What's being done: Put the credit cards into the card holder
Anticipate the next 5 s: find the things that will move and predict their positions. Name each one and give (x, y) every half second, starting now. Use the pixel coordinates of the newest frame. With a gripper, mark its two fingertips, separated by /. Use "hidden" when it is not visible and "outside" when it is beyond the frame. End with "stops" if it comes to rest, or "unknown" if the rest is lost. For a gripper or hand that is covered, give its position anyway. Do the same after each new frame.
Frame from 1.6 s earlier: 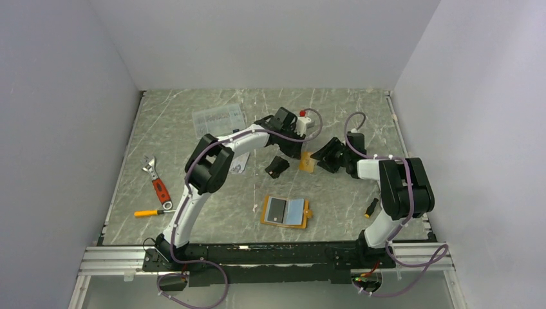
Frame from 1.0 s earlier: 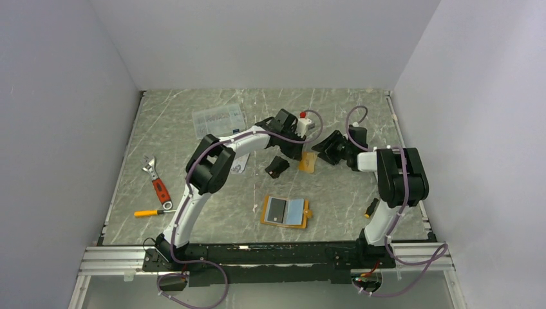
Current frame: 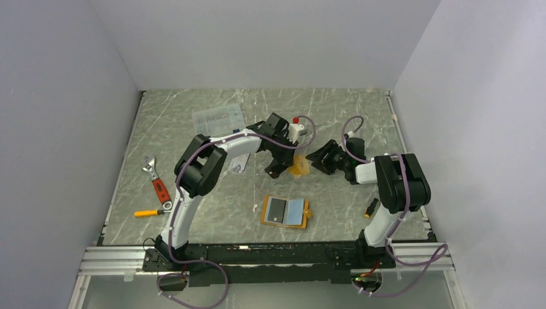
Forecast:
gold credit card: (302, 166) (300, 166) (300, 168) (302, 170) (304, 172) (304, 174) (305, 175) (307, 176) (308, 177) (309, 174) (309, 170)
robot's left gripper: (292, 164)/(293, 165) (294, 162)/(295, 163) (299, 164)/(300, 165) (300, 166)/(301, 167) (303, 170)/(304, 171) (303, 170)/(304, 171) (300, 177)/(301, 177) (302, 183)/(303, 184) (301, 181)/(302, 182) (300, 180)/(301, 180) (286, 148)/(294, 152)
robot's right gripper: (307, 159)/(312, 165) (303, 163)/(308, 169) (305, 170)/(308, 175) (306, 173)/(308, 176) (307, 177)/(309, 180) (306, 176)/(308, 179) (310, 172)/(313, 175) (309, 169)/(311, 171) (306, 177)/(307, 178) (306, 181)/(306, 181) (307, 172)/(307, 172)

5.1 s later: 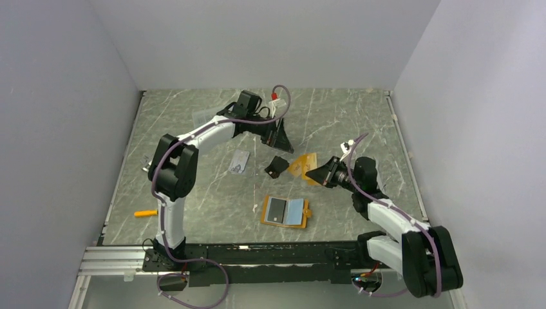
robot's left gripper: (287, 148)/(294, 151) (292, 160)/(294, 164) (298, 160)/(297, 162) (299, 163)/(299, 163) (298, 165)/(298, 165) (298, 163)/(297, 165) (295, 175)/(295, 177) (300, 171)/(300, 173) (295, 165)/(295, 165) (296, 176)/(297, 178) (296, 173)/(296, 173)
robot's right gripper: (307, 173)/(307, 173) (302, 176)/(302, 176) (301, 176)/(301, 176) (301, 176)/(301, 176) (303, 163)/(305, 163) (304, 165)/(304, 165) (308, 158)/(308, 158) stops

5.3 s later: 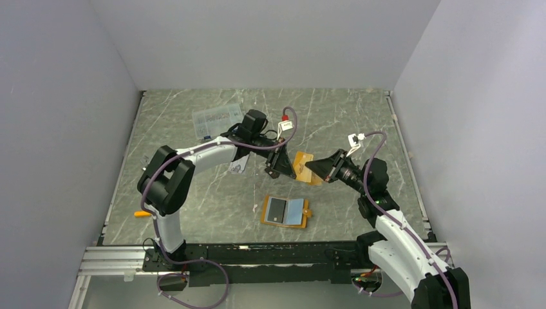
gold credit card: (305, 168) (303, 169) (304, 167) (307, 165) (313, 165) (319, 178) (320, 184) (309, 181) (294, 175) (288, 173) (285, 169)
gold credit card: (309, 170) (308, 168) (305, 160) (302, 152) (304, 150) (308, 157) (312, 172) stops
robot's left gripper: (295, 176)/(295, 176) (291, 170)/(291, 170) (290, 165)/(290, 165) (291, 158)/(291, 158) (293, 157)/(293, 157) (302, 162)/(302, 162) (300, 177)/(308, 177) (291, 158)/(299, 162) (281, 158)/(282, 168) (280, 168)/(280, 174) (280, 171)/(280, 171)
robot's right gripper: (306, 163)/(306, 163) (307, 165)/(307, 165) (306, 167)/(307, 167) (306, 166)/(306, 166) (315, 169)/(315, 169) (323, 186)/(323, 186) (322, 190)/(322, 190) (314, 185)/(314, 185) (297, 179)/(297, 179) (292, 175)/(292, 175) (289, 172)/(289, 172)

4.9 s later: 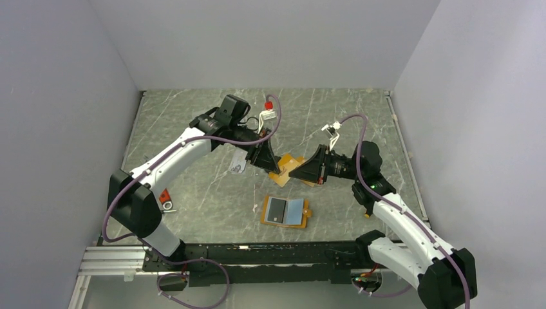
gold credit card: (285, 171) (286, 161) (286, 154) (285, 158) (299, 187) (309, 205) (311, 211) stops
robot's left gripper: (280, 171)/(280, 171) (281, 163)/(281, 163) (281, 157)/(281, 157) (280, 157)/(279, 157) (270, 171)/(274, 172) (262, 199)/(269, 198) (263, 203)/(270, 203) (268, 209)/(273, 209) stops
robot's right gripper: (289, 173)/(289, 173) (290, 164)/(290, 164) (289, 158)/(289, 158) (287, 158)/(287, 158) (303, 191)/(304, 191) (311, 207)/(311, 207) (314, 212)/(314, 213) stops

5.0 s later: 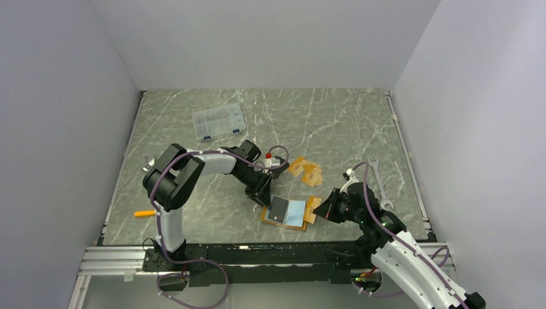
robot's left gripper: (268, 207)/(271, 208) (268, 207)/(271, 208) (268, 207)/(271, 208) (268, 207)/(271, 207) (269, 206)/(271, 207) (269, 206)/(272, 207) (263, 201)/(265, 201) (268, 204)/(272, 204) (259, 194)/(264, 194) (264, 205)/(271, 205) (272, 205)/(275, 205)

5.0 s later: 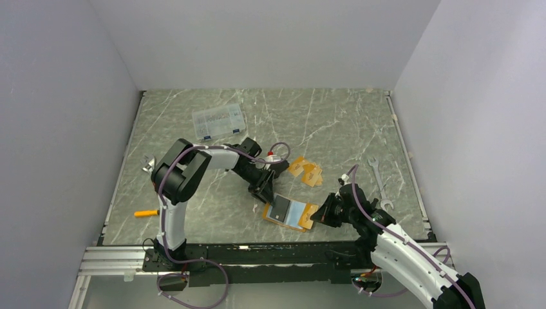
gold credit card: (309, 216) (306, 213) (301, 206) (297, 202) (297, 202) (297, 204) (297, 205) (296, 206) (295, 205) stops
orange card holder: (287, 212) (283, 210) (273, 206) stops
robot's left gripper: (272, 205)/(275, 205) (269, 201)/(269, 201) (257, 199)/(257, 199) stops
robot's right gripper: (312, 218)/(312, 218) (309, 214)/(310, 214) (304, 207)/(304, 207) (300, 201)/(300, 201) (299, 201)/(299, 201) (300, 205)/(300, 205) stops

